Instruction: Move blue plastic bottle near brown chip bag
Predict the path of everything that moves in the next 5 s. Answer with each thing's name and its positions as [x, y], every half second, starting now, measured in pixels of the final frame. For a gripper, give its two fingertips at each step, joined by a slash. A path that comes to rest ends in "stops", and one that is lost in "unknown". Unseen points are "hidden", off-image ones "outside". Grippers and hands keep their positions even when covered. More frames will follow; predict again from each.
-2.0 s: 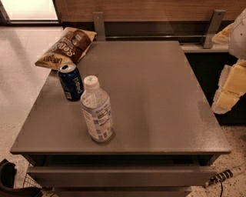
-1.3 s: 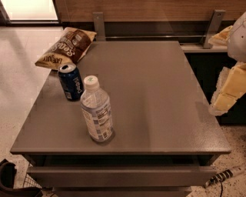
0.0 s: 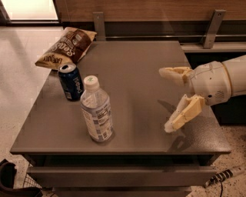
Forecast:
clear plastic water bottle: [97, 111] [97, 111] [97, 111] [97, 111] [97, 111] [97, 111] [97, 111] [96, 111] [95, 112] [97, 107] [109, 83]
robot gripper: [167, 129]/[160, 72] [156, 133]/[153, 73] [146, 137]/[145, 74] [132, 139]/[138, 77] [110, 144]/[122, 81] [97, 146]/[110, 83] [86, 132]/[96, 92] [85, 124]/[93, 99] [84, 123]/[91, 99] [86, 118]/[94, 95] [100, 93]/[106, 73]

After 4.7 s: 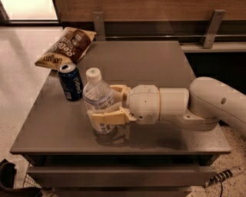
clear plastic water bottle: [99, 103] [114, 74] [118, 55] [115, 41] [112, 28] [99, 29] [96, 30] [99, 32] [99, 35] [97, 37] [95, 38]
robot gripper: [89, 114]/[96, 91] [105, 83]/[111, 64] [108, 62]/[115, 47] [105, 47]/[112, 34] [102, 31]/[109, 21] [89, 33]/[96, 23] [86, 34]/[94, 25] [89, 36]/[97, 28] [89, 38]/[96, 30] [88, 40]/[94, 32] [86, 41]/[92, 33]

